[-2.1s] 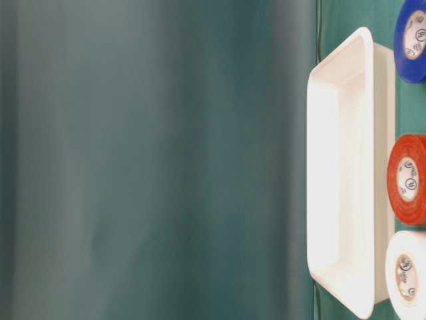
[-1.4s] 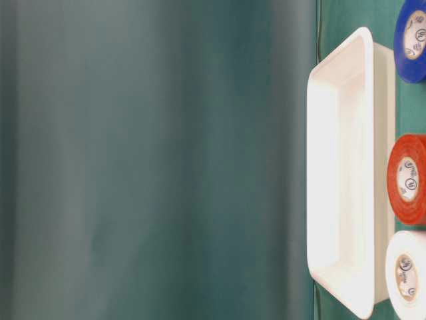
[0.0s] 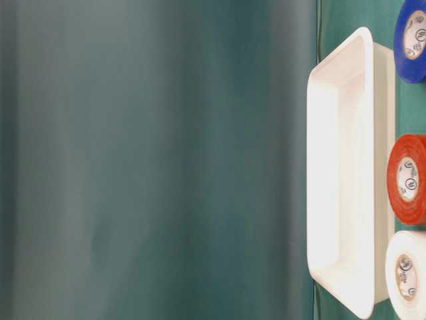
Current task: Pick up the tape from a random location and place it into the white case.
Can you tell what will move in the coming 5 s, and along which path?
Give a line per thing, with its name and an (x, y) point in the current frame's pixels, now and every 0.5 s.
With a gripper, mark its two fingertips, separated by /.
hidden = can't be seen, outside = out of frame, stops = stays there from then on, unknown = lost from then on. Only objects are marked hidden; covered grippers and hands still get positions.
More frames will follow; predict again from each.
robot's left gripper: outside outside outside (159, 267)/(145, 280) (161, 254)/(147, 264) (173, 256)/(159, 266) (196, 274)/(184, 284) (202, 285)/(193, 294) (204, 286)/(195, 295) (243, 276)/(244, 284) (314, 277)/(332, 285)

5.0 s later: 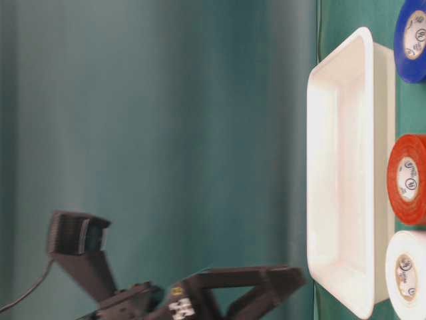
white tape roll: (415, 278) (415, 278) (415, 278) (415, 278) (415, 278) (415, 278) (415, 278) (413, 277) (406, 277) (365, 279) (256, 275)
robot's left gripper: (315, 277)/(334, 285) (380, 266)/(418, 279) (420, 282)/outside outside outside outside outside outside outside (409, 286)/(420, 289) (295, 280)/(298, 283)

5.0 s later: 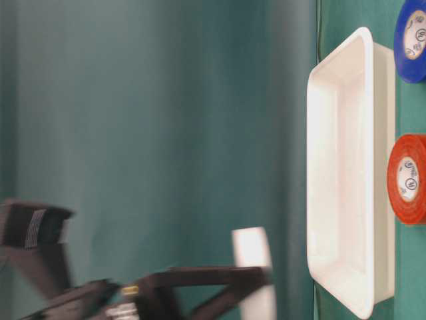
white tape roll: (255, 275) (170, 282) (170, 283) (170, 283) (171, 279) (173, 262) (174, 245) (190, 226) (225, 206) (261, 186) (305, 184)
robot's left gripper: (293, 280)/(297, 283) (204, 289)/(201, 293) (203, 290)/(201, 295) (204, 290)/(201, 295) (204, 281)/(202, 282) (202, 282)/(202, 280) (207, 274)/(207, 271) (207, 202)/(207, 196) (202, 173)/(202, 168) (254, 173)/(256, 167) (357, 184)/(363, 178)

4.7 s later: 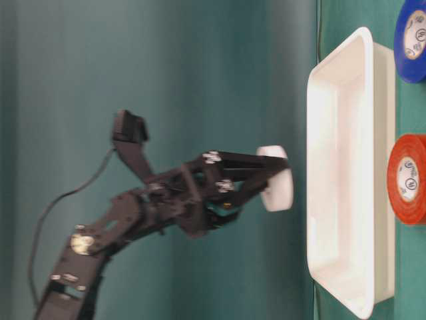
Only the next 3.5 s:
white tape roll: (275, 179) (325, 188) (346, 192) (347, 192) stops
robot's left gripper: (306, 175)/(310, 170) (373, 187)/(379, 181) (379, 186)/(386, 180) (378, 188)/(387, 180) (368, 192)/(391, 171) (318, 185)/(334, 164) (284, 188)/(295, 169) (268, 193)/(276, 173)

